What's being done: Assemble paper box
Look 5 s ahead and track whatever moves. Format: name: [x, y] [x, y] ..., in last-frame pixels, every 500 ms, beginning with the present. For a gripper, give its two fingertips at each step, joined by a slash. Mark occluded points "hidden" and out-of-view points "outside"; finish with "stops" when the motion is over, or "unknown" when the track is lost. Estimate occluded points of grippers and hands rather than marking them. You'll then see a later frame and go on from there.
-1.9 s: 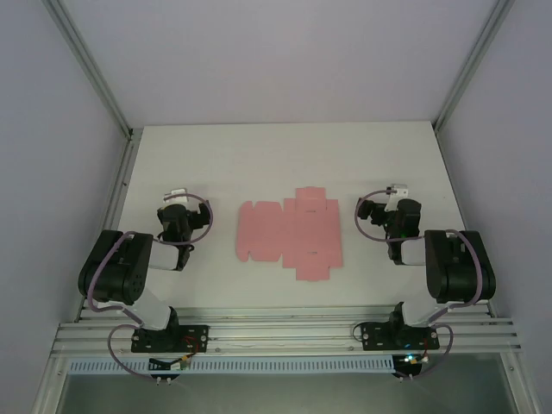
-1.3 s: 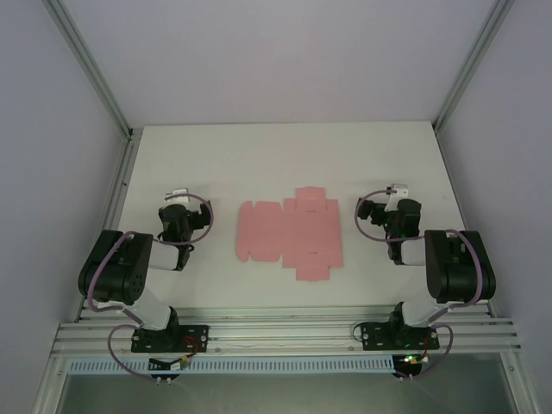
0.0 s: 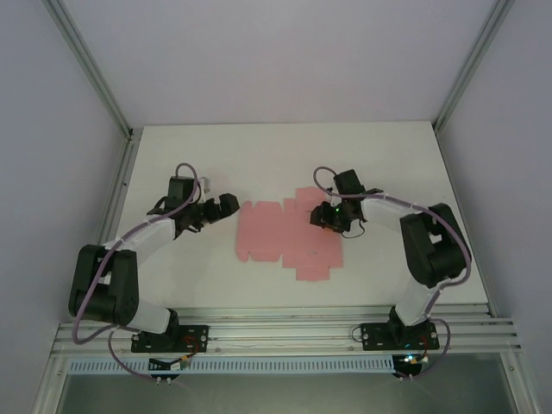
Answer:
pink paper box: [292, 233] [290, 230] [289, 224] [290, 211] [288, 207] [288, 203] [290, 211] [290, 239] [286, 244] [284, 244] [281, 244]
robot's left gripper: [214, 211]/[237, 203] [236, 224]/[250, 217] [250, 217]/[250, 216] [249, 205]/[249, 205] [244, 205]/[244, 206] [211, 199]/[232, 197] [173, 194]/[202, 184] [190, 198]/[218, 191] [213, 196]/[239, 193] [230, 199]/[254, 203] [237, 201]/[261, 206]
robot's right gripper: [314, 221]/[324, 224] [311, 221]/[320, 224] [313, 218]/[325, 223] [340, 210]/[351, 215] [338, 208]/[338, 208] [323, 198]/[323, 198] [322, 189]/[322, 189] [300, 206]/[300, 206] [288, 202]/[288, 202] stops

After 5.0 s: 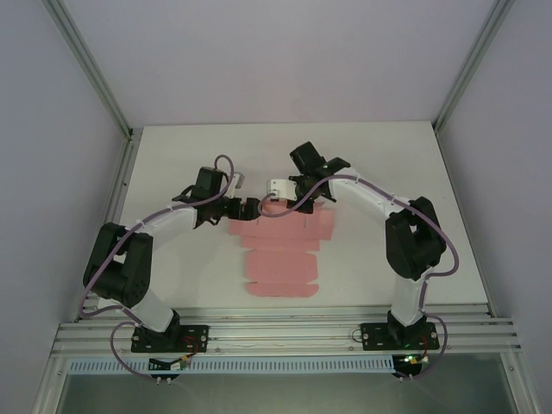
pink paper box: [281, 244] [278, 242] [276, 241] [275, 233] [275, 227] [274, 224] [276, 223] [281, 223] [288, 221] [288, 220] [283, 220]
robot's left gripper: [237, 201]/[260, 206] [236, 198]/[263, 197] [233, 199]/[261, 196] [181, 214]/[210, 203] [206, 222]/[229, 212] [228, 221]/[248, 214] [246, 213]/[258, 210] [246, 216]/[260, 215] [203, 211]/[232, 206] [179, 224]/[206, 211] [193, 192]/[216, 181]
robot's right gripper: [288, 202]/[288, 202] [290, 199]/[290, 199] [289, 197]/[289, 197] [296, 188]/[296, 188] [295, 189]/[295, 189] [293, 188]/[293, 188] [292, 192]/[292, 192] [294, 191]/[294, 191] [296, 184]/[296, 184] [288, 183]/[288, 183] [283, 186]/[283, 186]

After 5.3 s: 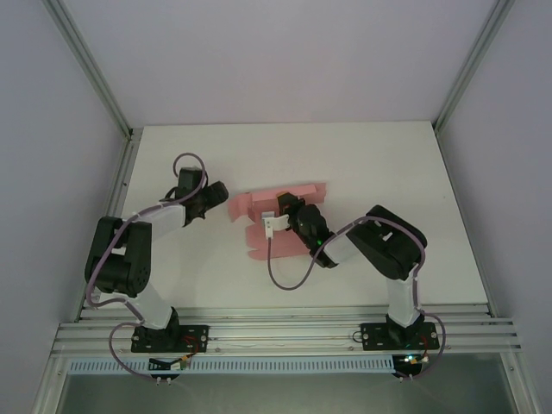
pink paper box: [279, 220] [284, 221] [289, 221] [291, 221] [290, 222] [290, 223] [289, 224] [289, 226] [290, 227] [292, 226] [286, 215]
robot's left gripper: [201, 197]/[221, 188] [228, 200]/[240, 198] [249, 208]/[259, 209] [256, 213]/[265, 216] [254, 215]/[263, 218] [255, 207]/[267, 211] [259, 204]/[268, 207] [261, 203]/[262, 203] [261, 202]/[262, 202] [262, 203]/[263, 203] [252, 194]/[253, 194]
robot's right gripper: [281, 194]/[281, 194] [284, 196]/[284, 195] [286, 196]/[286, 196] [290, 194]/[290, 194] [290, 196]/[290, 196] [290, 197]/[290, 197] [289, 201]/[289, 200] [288, 202]/[288, 202] [290, 202]/[290, 202] [292, 201]/[292, 201] [283, 198]/[293, 171]

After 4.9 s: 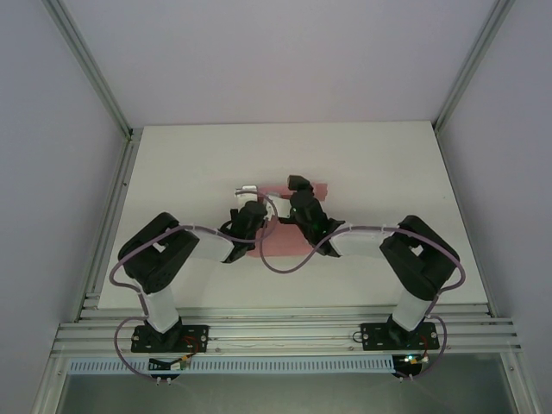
pink paper box: [285, 218] [284, 215] [280, 218] [279, 219] [275, 210] [270, 200] [272, 205] [272, 207] [271, 212] [270, 223] [270, 229]
robot's left gripper: [252, 200]/[254, 200] [250, 193]/[251, 193] [248, 193]/[250, 193] [252, 196]/[253, 196] [250, 193]/[251, 193] [239, 182]/[240, 182] [245, 187]/[246, 186] [250, 190]/[250, 190] [244, 191]/[245, 191] [246, 199]/[247, 199] [249, 202]/[250, 203]
robot's right gripper: [286, 198]/[293, 177] [317, 145]/[355, 123] [308, 187]/[333, 162] [294, 189]/[319, 167] [318, 184]/[350, 169] [333, 203]/[361, 201] [313, 191]/[336, 182] [300, 192]/[319, 183] [293, 190]/[318, 181] [347, 185]/[375, 179] [314, 199]/[321, 190]

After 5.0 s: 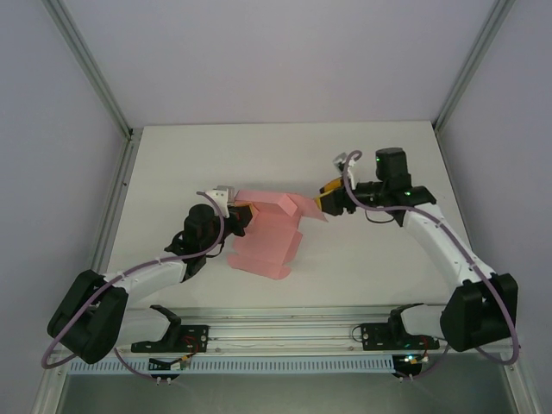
pink paper box: [270, 229] [265, 228] [261, 223] [258, 215] [258, 206] [261, 206] [264, 205] [265, 206] [262, 211] [266, 218] [264, 213]
robot's left gripper: [249, 202]/[250, 203] [248, 199]/[249, 199] [245, 200]/[246, 200] [232, 193]/[233, 193] [230, 186]/[232, 185] [232, 185]/[233, 185] [235, 183]/[236, 183] [233, 182]/[234, 182] [234, 186]/[235, 186] [240, 190]/[241, 190] [240, 186]/[241, 186]
robot's right gripper: [314, 200]/[321, 191] [300, 222]/[305, 207] [287, 217]/[297, 199] [298, 203]/[322, 193] [290, 204]/[302, 203] [299, 208]/[304, 208] [284, 210]/[286, 211] [288, 202]/[290, 204] [328, 191]/[351, 184] [305, 202]/[313, 187] [283, 201]/[292, 185]

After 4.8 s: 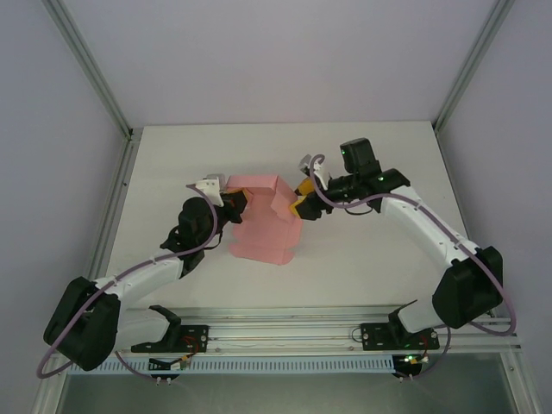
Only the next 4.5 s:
pink paper box: [264, 216] [263, 209] [271, 198] [280, 196] [287, 199] [290, 204] [273, 206] [254, 227] [263, 236] [274, 240]
robot's left gripper: [241, 187]/[242, 187] [238, 188]/[239, 188] [242, 186]/[243, 186] [251, 194]/[252, 193] [254, 198]/[256, 197] [253, 194]/[254, 194] [241, 188]/[242, 188] [264, 197]/[264, 198] [277, 212]/[277, 214] [290, 203]/[286, 217]
robot's right gripper: [291, 208]/[296, 192] [280, 190]/[294, 174] [295, 169]/[299, 166] [303, 168]/[305, 168] [304, 175]/[312, 173] [302, 183]/[324, 174] [320, 181]/[353, 171] [330, 187]/[364, 180] [342, 193]/[377, 187] [347, 197]/[382, 194]

